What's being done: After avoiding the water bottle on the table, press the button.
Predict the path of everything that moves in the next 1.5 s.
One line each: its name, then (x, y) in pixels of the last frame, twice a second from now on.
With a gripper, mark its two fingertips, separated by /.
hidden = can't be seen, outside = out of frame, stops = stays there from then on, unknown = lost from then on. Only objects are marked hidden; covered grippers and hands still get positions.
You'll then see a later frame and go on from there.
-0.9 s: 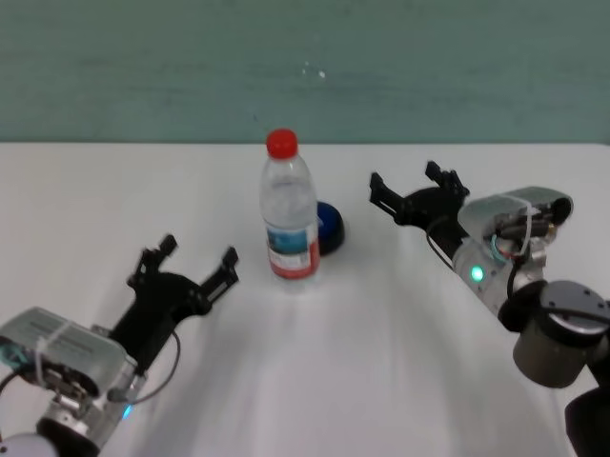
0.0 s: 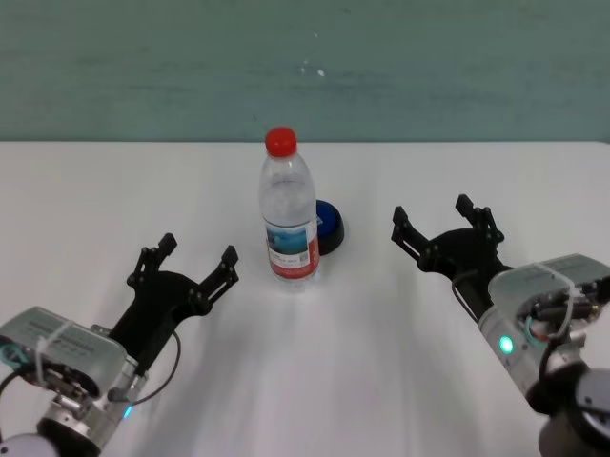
right gripper: (399, 211)/(462, 200) (396, 236)/(460, 223) (394, 250)/(458, 237) (394, 249)/(457, 236)

